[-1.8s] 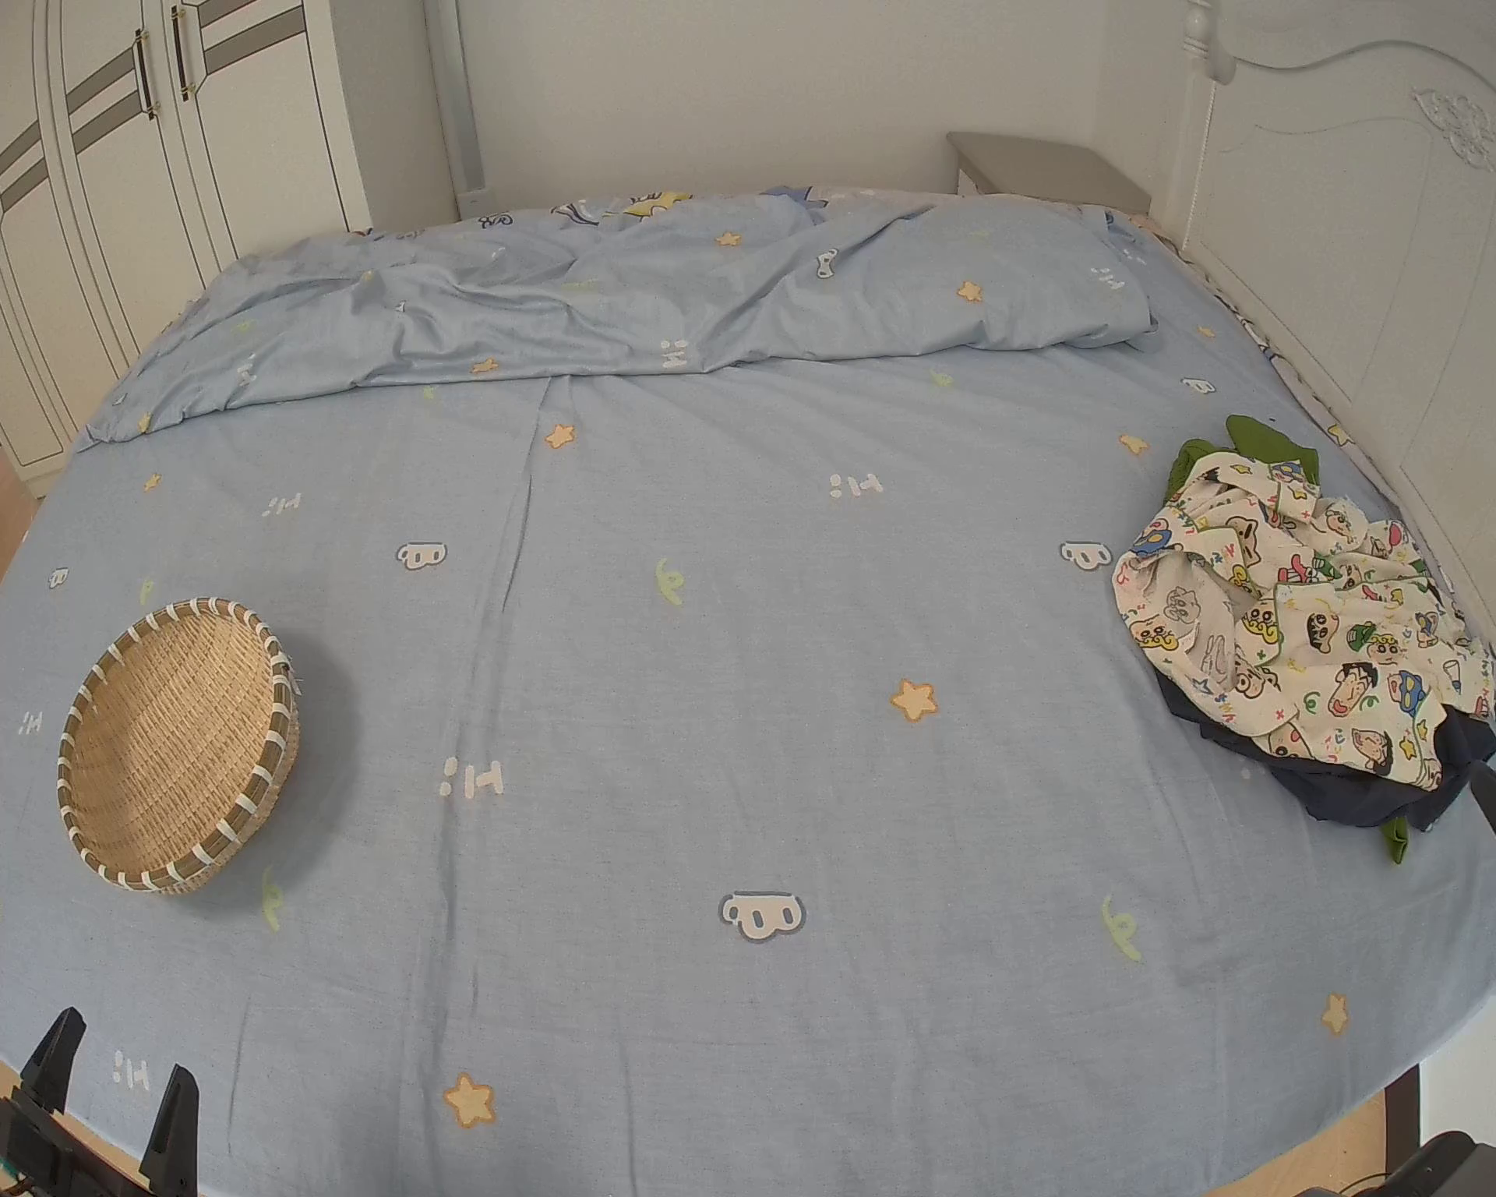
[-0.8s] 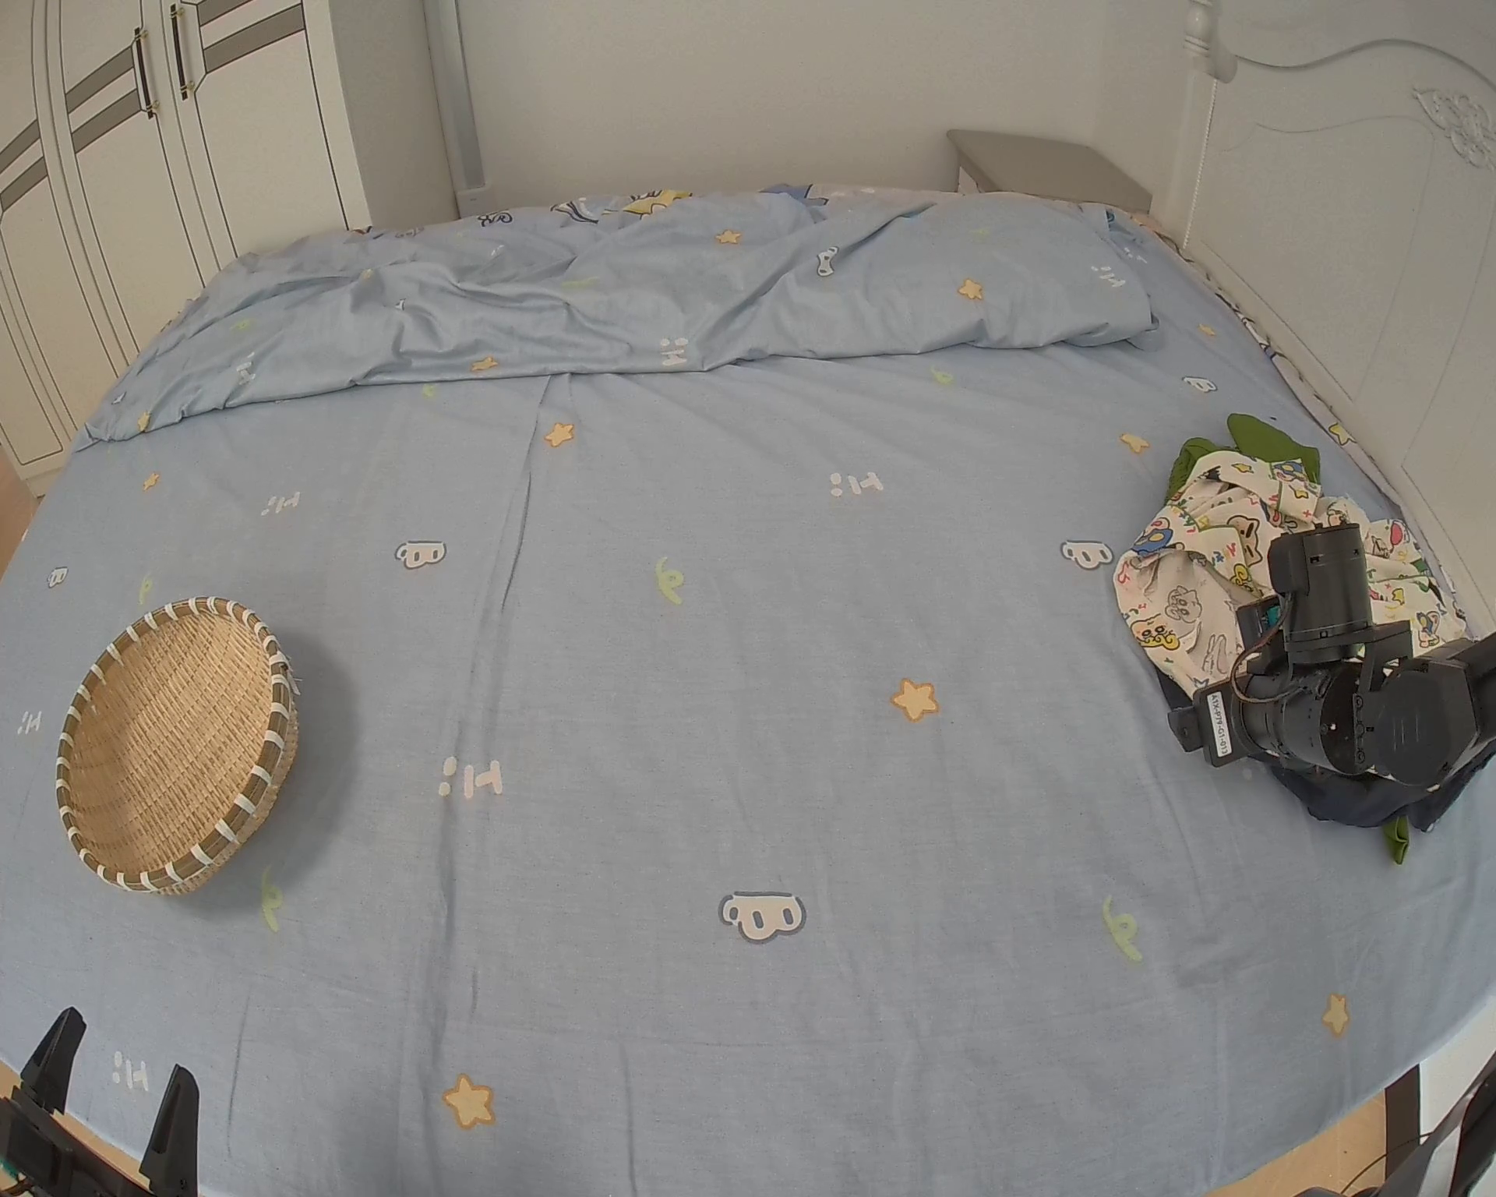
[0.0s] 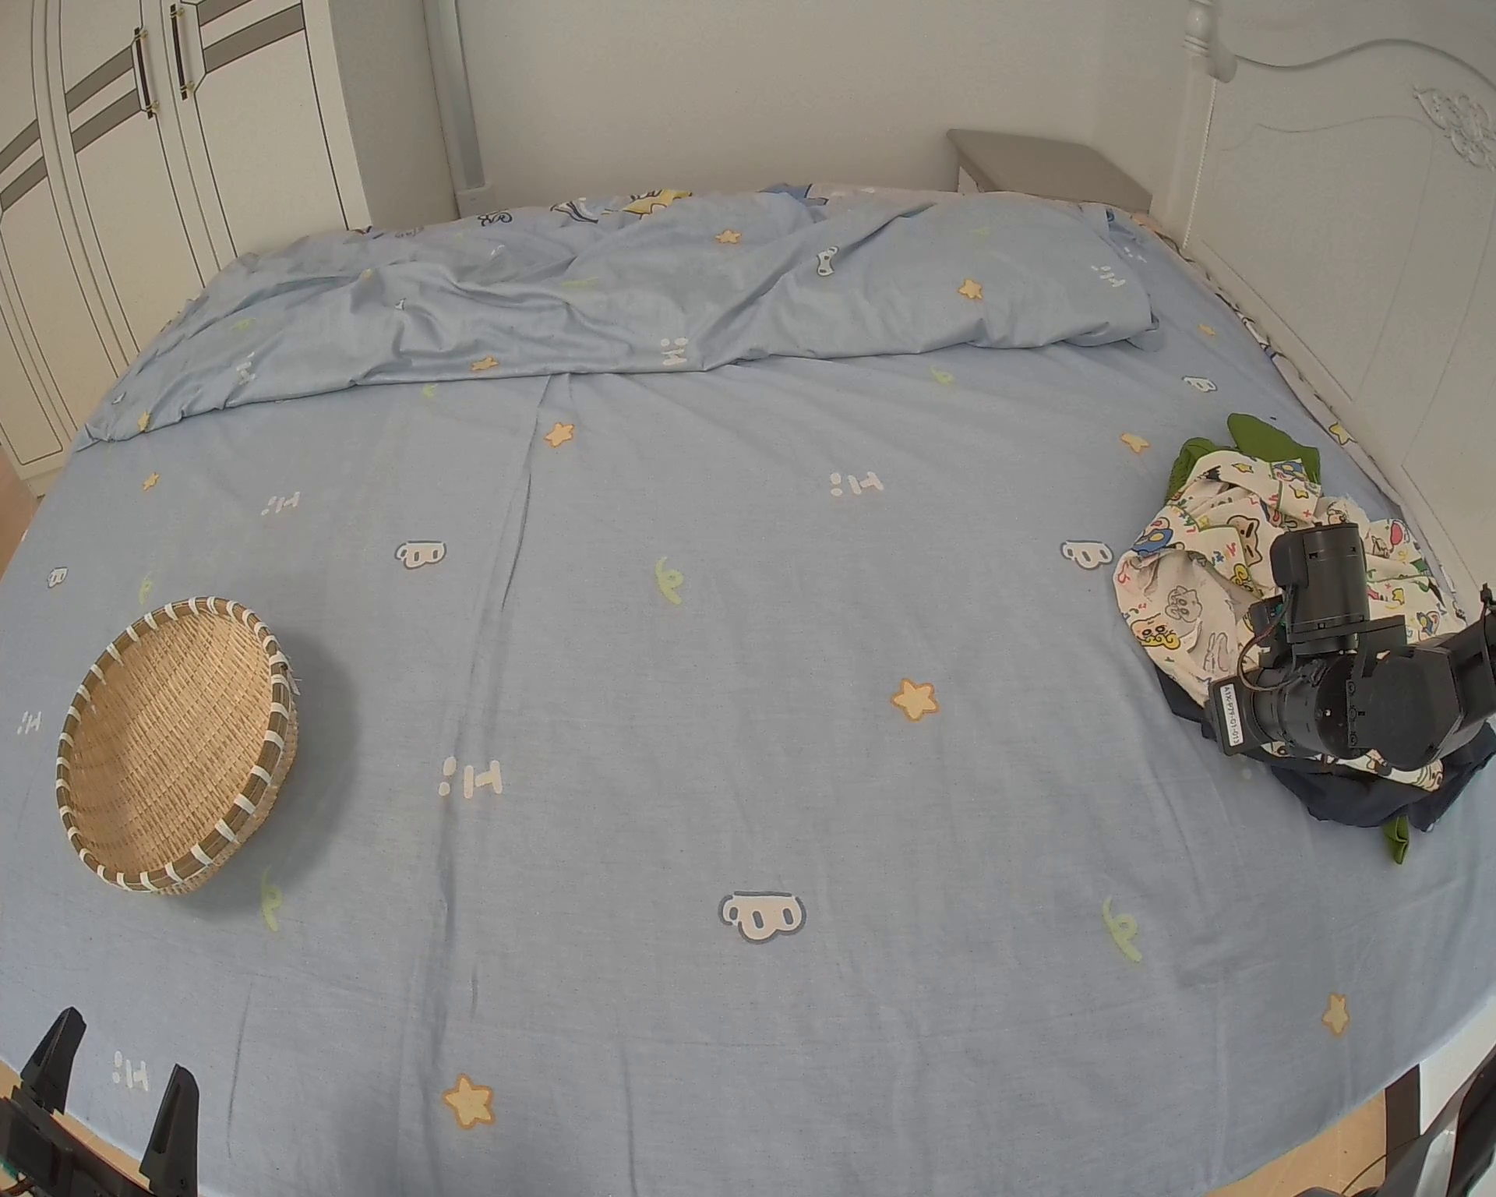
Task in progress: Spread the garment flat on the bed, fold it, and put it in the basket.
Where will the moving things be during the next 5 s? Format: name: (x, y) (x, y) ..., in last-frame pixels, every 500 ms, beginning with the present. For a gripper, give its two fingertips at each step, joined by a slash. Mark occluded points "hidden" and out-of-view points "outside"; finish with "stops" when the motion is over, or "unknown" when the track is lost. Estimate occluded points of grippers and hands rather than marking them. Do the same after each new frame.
cream cartoon-print pajama shirt: (1295, 620) (1291, 618) (1257, 649) (1076, 711) (932, 768) (860, 802) stops
robot's left gripper: (72, 1004)/(178, 1066) (72, 1004)/(178, 1066) (72, 1004)/(178, 1066) (72, 1004)/(178, 1066) (72, 1004)/(178, 1066) (72, 1004)/(177, 1066) (72, 1004)/(178, 1066) (70, 997)/(186, 1072) outside/(15, 958) (190, 770)/(238, 799) (420, 898)/(518, 969)
robot's right gripper: (1203, 707)/(1272, 681) (1224, 677)/(1233, 674) (1143, 676)/(1153, 674) (871, 628)/(885, 627) (566, 688)/(590, 684) (485, 849)/(654, 801) (748, 885)/(894, 844) (1092, 704)/(1183, 713) (1116, 655)/(1202, 671) (1113, 684)/(1206, 683) (1122, 747)/(1217, 723)

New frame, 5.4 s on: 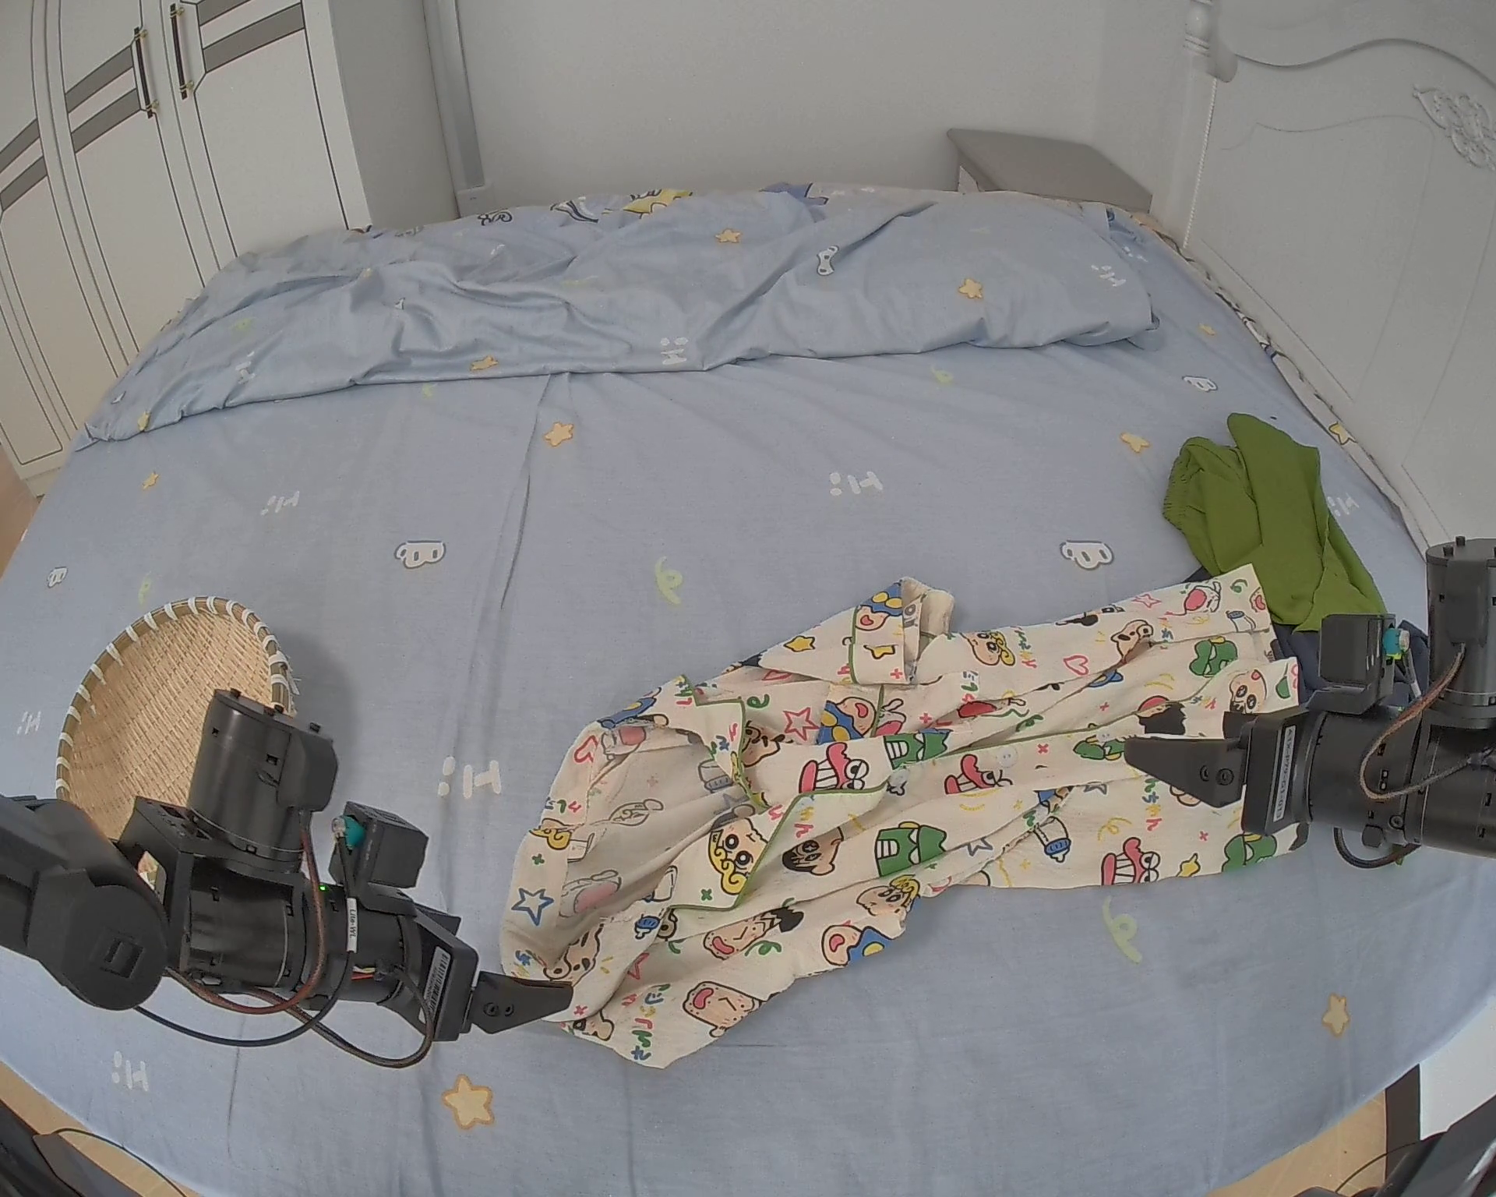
cream cartoon-print pajama shirt: (865, 804) (865, 804) (870, 801) (850, 770) (804, 731) (788, 731) stops
robot's left gripper: (454, 918)/(559, 986) (500, 888)/(609, 952) (573, 897)/(584, 901) (504, 766)/(513, 764) (412, 592)/(419, 586) (398, 638)/(452, 594) (334, 694)/(417, 624) (375, 762)/(453, 665) (526, 842)/(588, 757) (583, 885)/(637, 808) (592, 890)/(646, 819)

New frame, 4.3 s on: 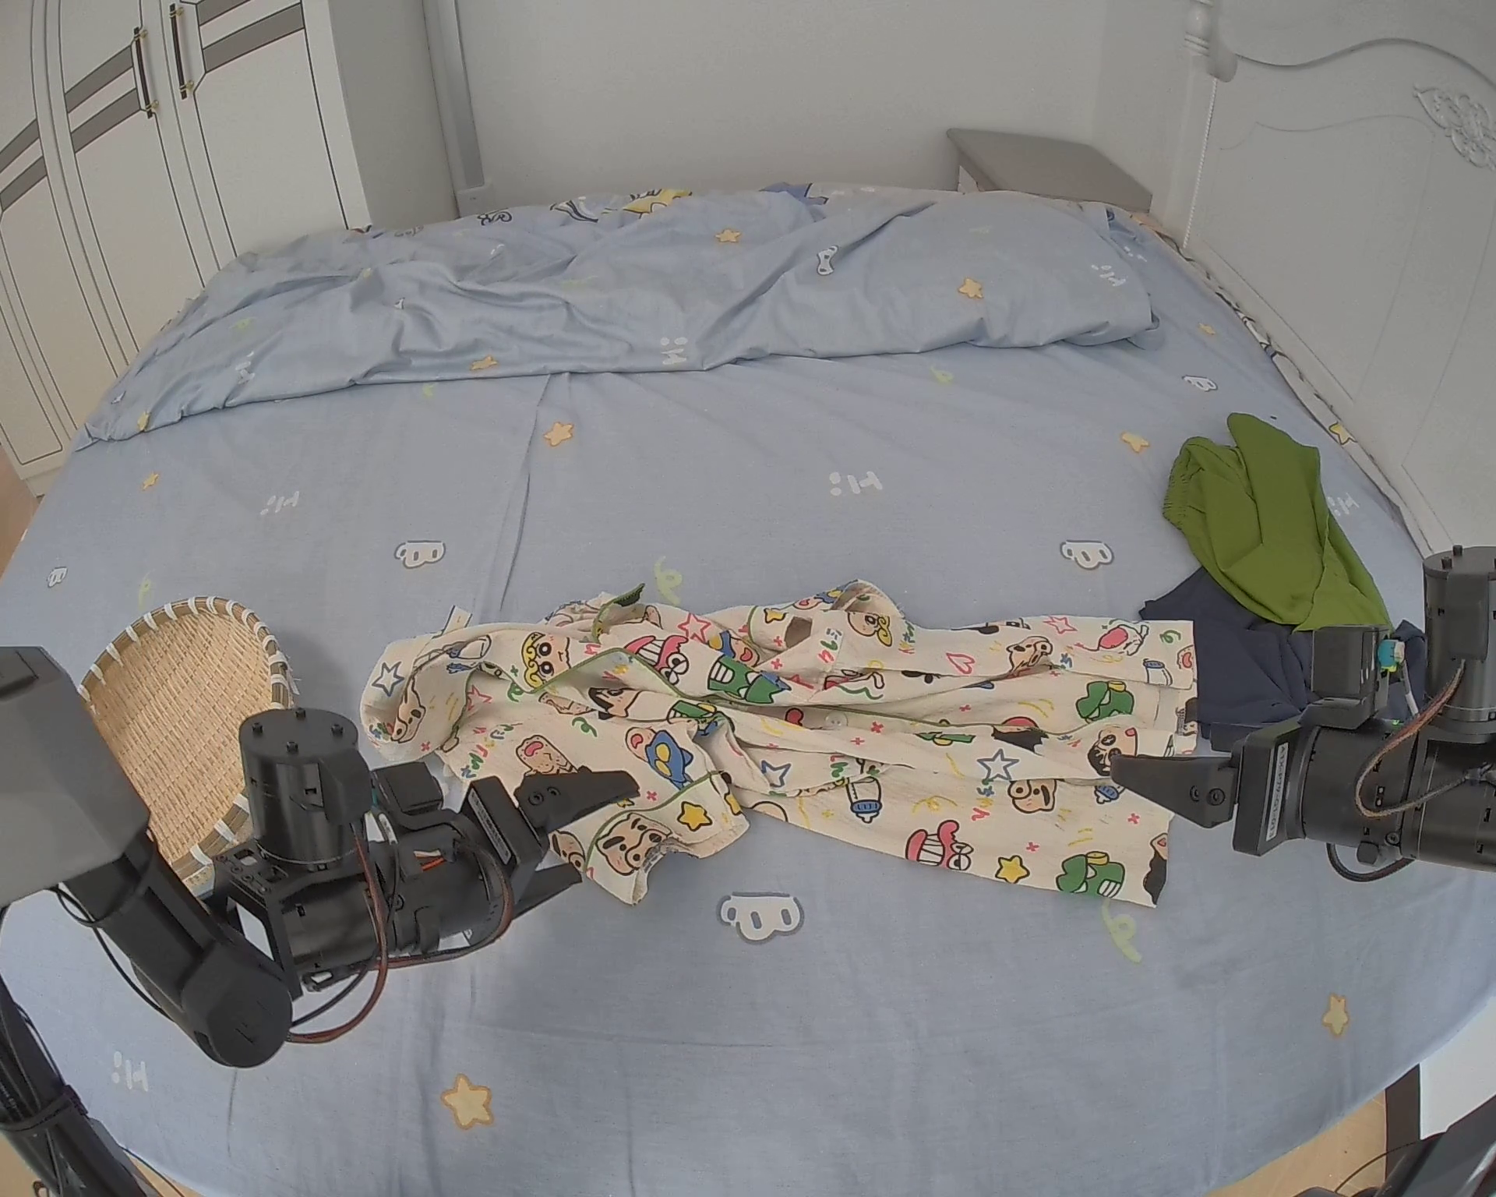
cream cartoon-print pajama shirt: (783, 734) (783, 734) (783, 734) (783, 734) (783, 734) (779, 734) (763, 746) (744, 766) (728, 807) (722, 837) (720, 844)
robot's left gripper: (569, 862)/(623, 780) (590, 904)/(645, 832) (600, 896)/(656, 828) (611, 876)/(665, 808) (606, 867)/(659, 798) (612, 843)/(615, 839) (570, 920)/(574, 916) (453, 990)/(455, 987) (378, 1078)/(381, 1076) (389, 1172)/(392, 1172) (382, 1185)/(385, 1186)
robot's right gripper: (1107, 770)/(1203, 737) (1106, 769)/(1203, 736) (1106, 769)/(1203, 736) (1104, 768)/(1201, 734) (1104, 771)/(1200, 737) (1103, 772)/(1200, 737) (1107, 799)/(1203, 761) (1147, 875)/(1230, 837) (1163, 965)/(1238, 941) (1162, 934)/(1237, 925) (1106, 870)/(1186, 887)

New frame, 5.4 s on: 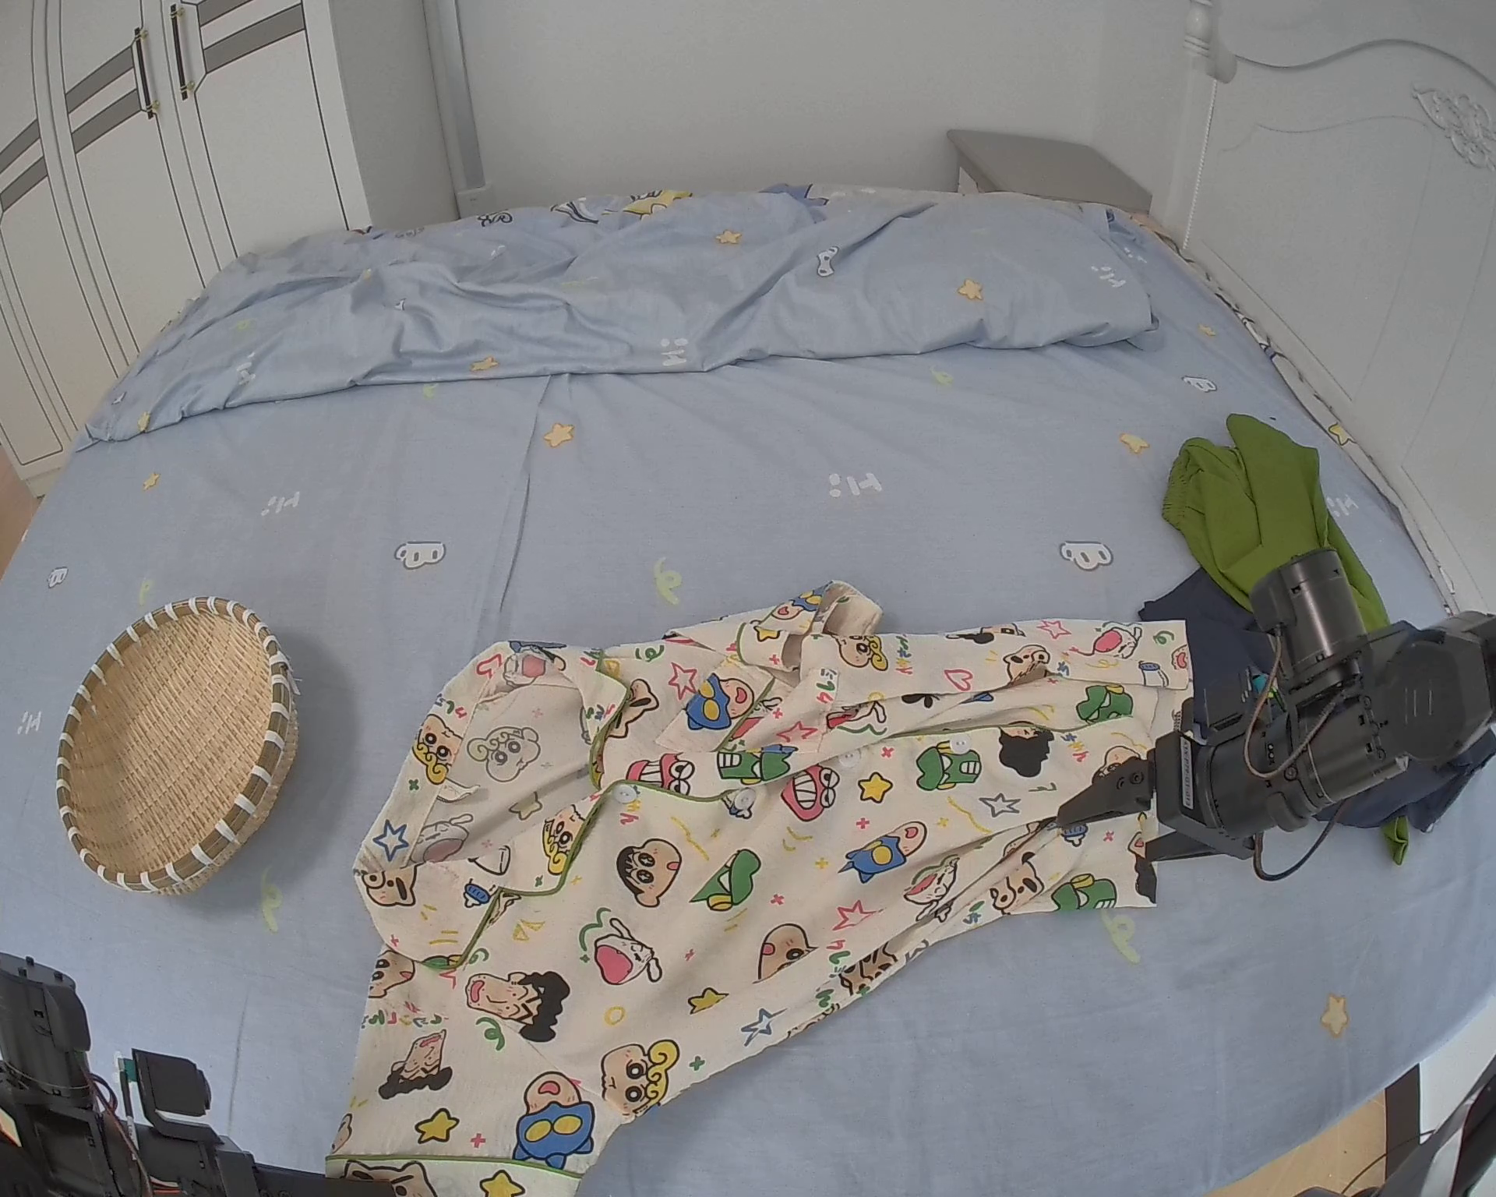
cream cartoon-print pajama shirt: (720, 844) (720, 844) (720, 844) (720, 844) (720, 844) (720, 844) (720, 844) (721, 846) (723, 848) (725, 851) (768, 881)
robot's right gripper: (1054, 823)/(1140, 853) (1026, 831)/(1121, 863) (997, 845)/(1094, 874) (1047, 874)/(1052, 876) (1074, 873)/(1079, 875) (1098, 907)/(1142, 921) (1038, 830)/(1127, 865) (1013, 842)/(1102, 875) (1039, 862)/(1057, 868) (1071, 885)/(1076, 886) (1157, 1012)/(1170, 1013)

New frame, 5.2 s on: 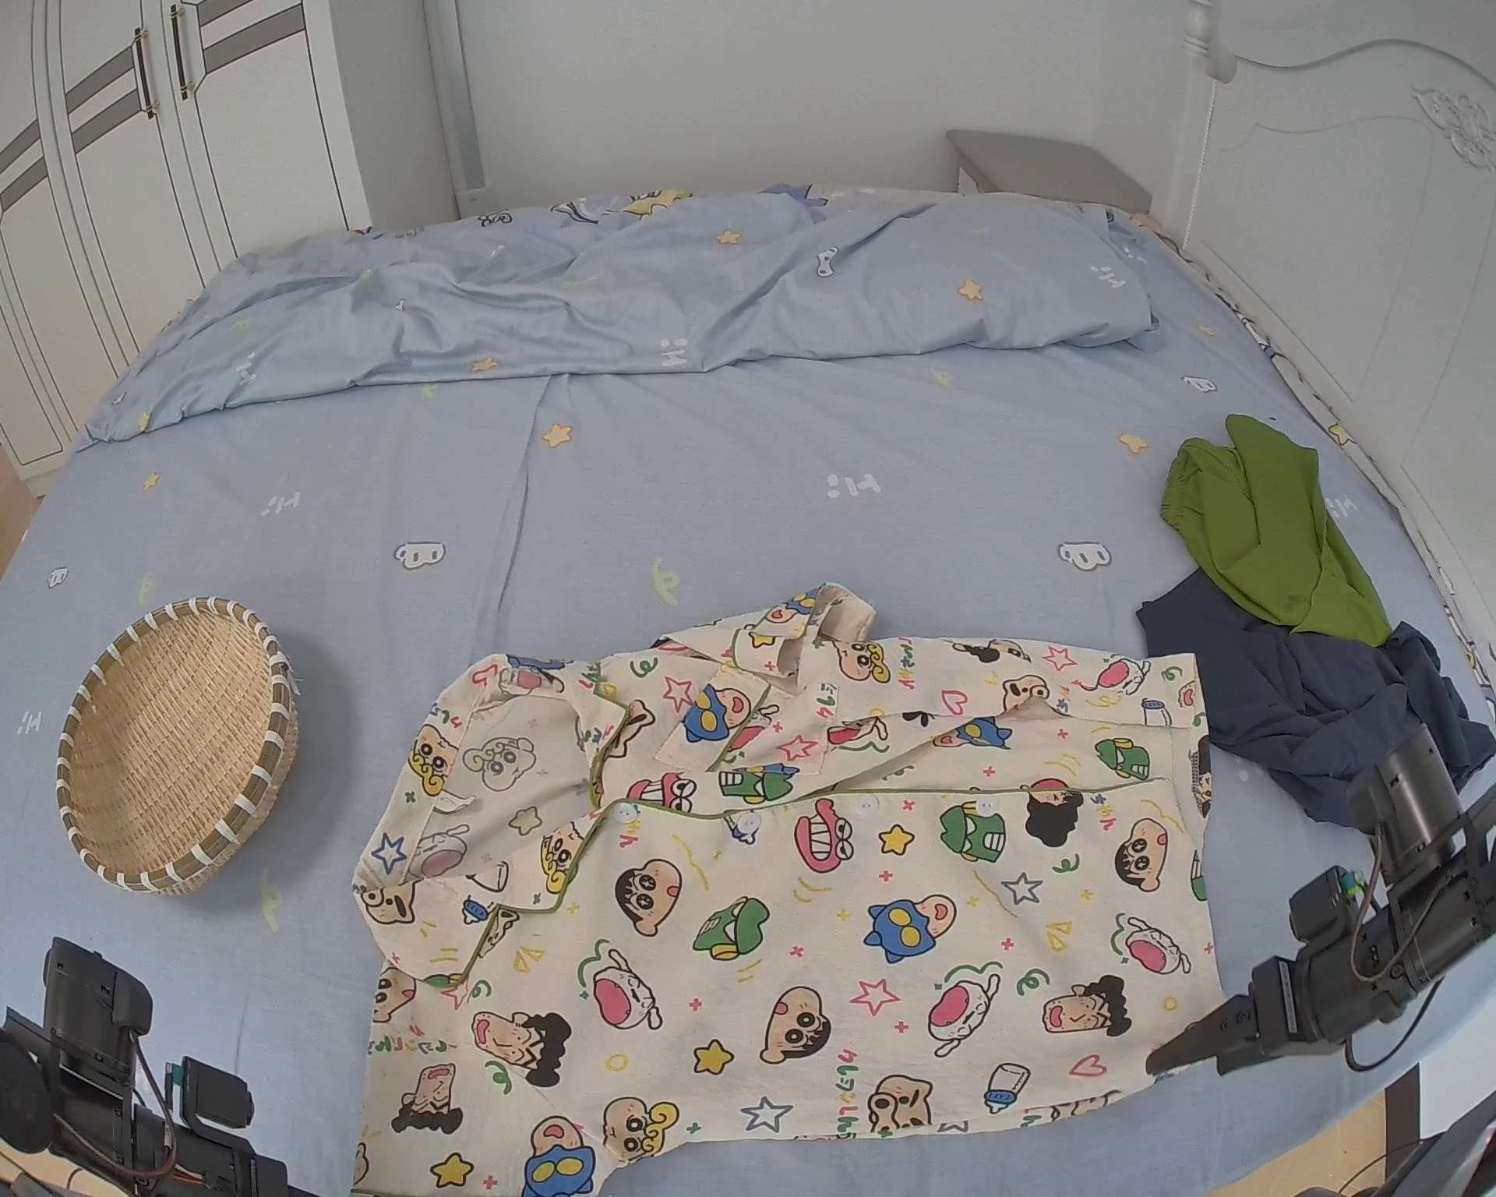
robot's left gripper: outside (375, 1188)/(378, 1188) (369, 1194)/(372, 1194) (363, 1188)/(367, 1189) stops
robot's right gripper: (1144, 1065)/(1210, 1065) (1176, 1065)/(1242, 1068) (1129, 921)/(1193, 946) (1108, 755)/(1168, 806) (1135, 649)/(1191, 710) (1141, 617)/(1196, 678) (1146, 595)/(1201, 657) (1145, 592)/(1200, 654) (1140, 602)/(1196, 663) (1129, 603)/(1185, 663) (1126, 607)/(1183, 666)

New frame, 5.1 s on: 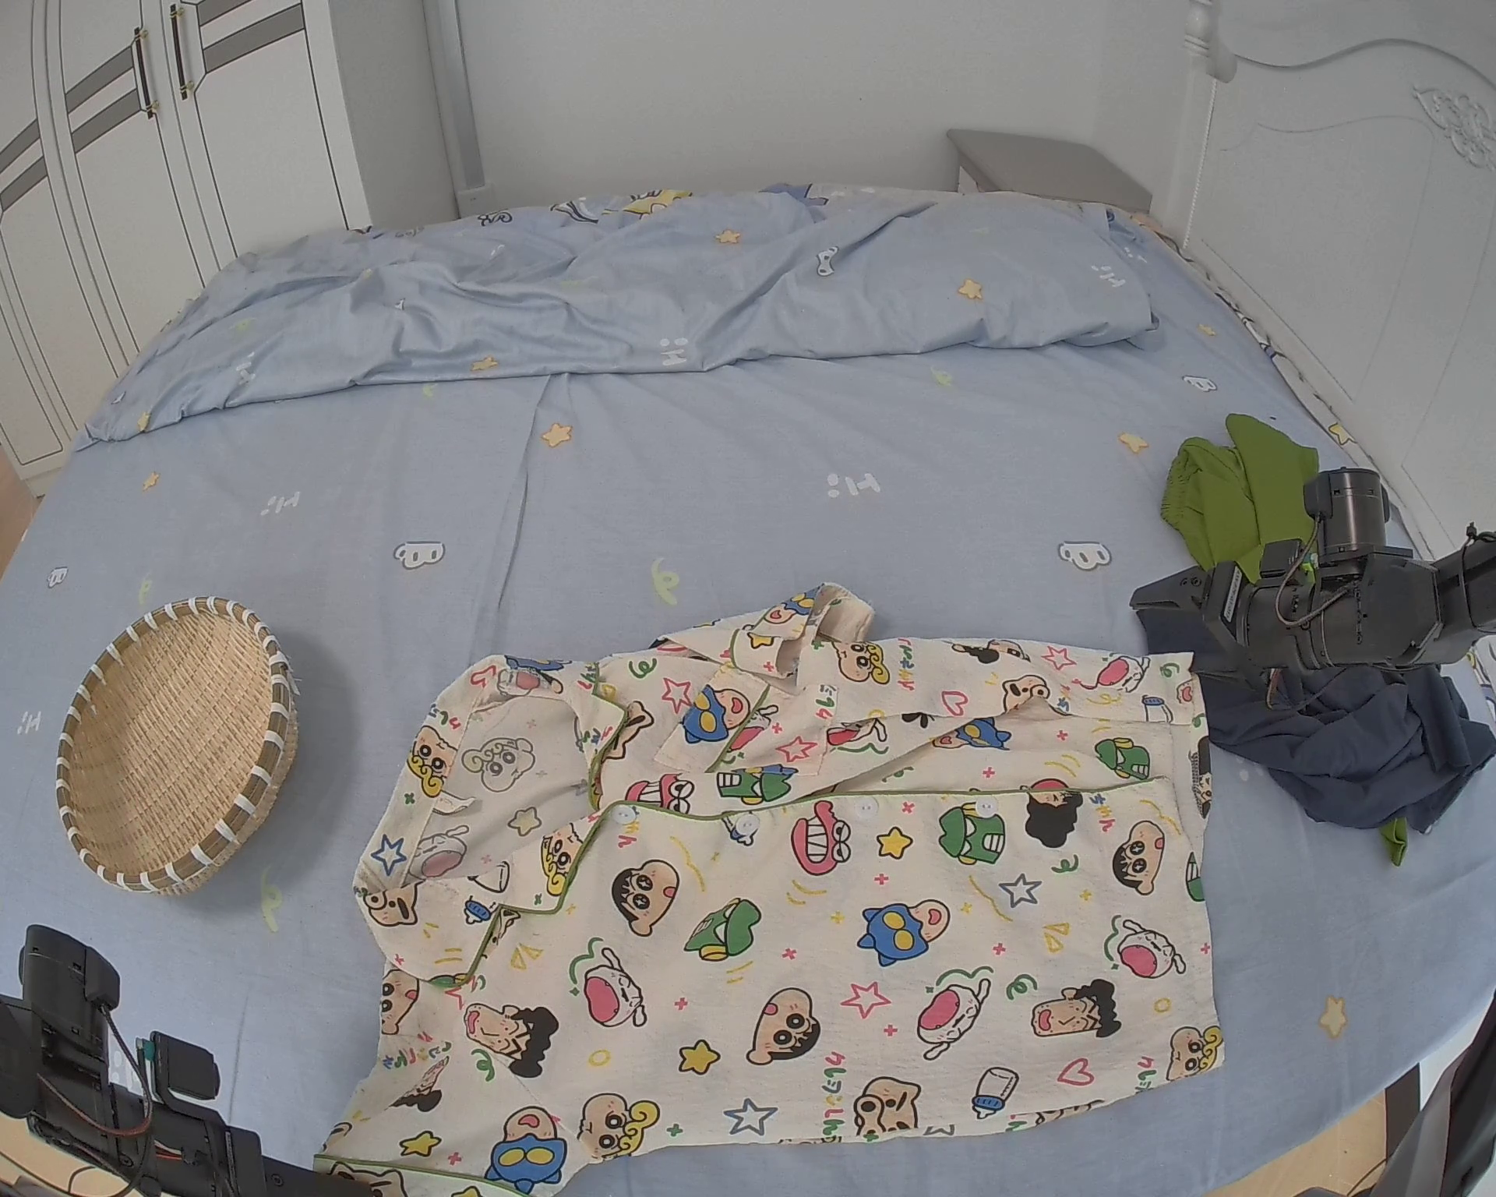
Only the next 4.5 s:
robot's right gripper: (1127, 606)/(1183, 665) (1130, 610)/(1186, 669) (1120, 607)/(1176, 666) (1145, 646)/(1148, 649) (1149, 568)/(1152, 571) (1139, 518)/(1142, 522) (1117, 515)/(1171, 581) (1194, 506)/(1241, 595) (1233, 783)/(1269, 863) (1184, 1032)/(1215, 1048)

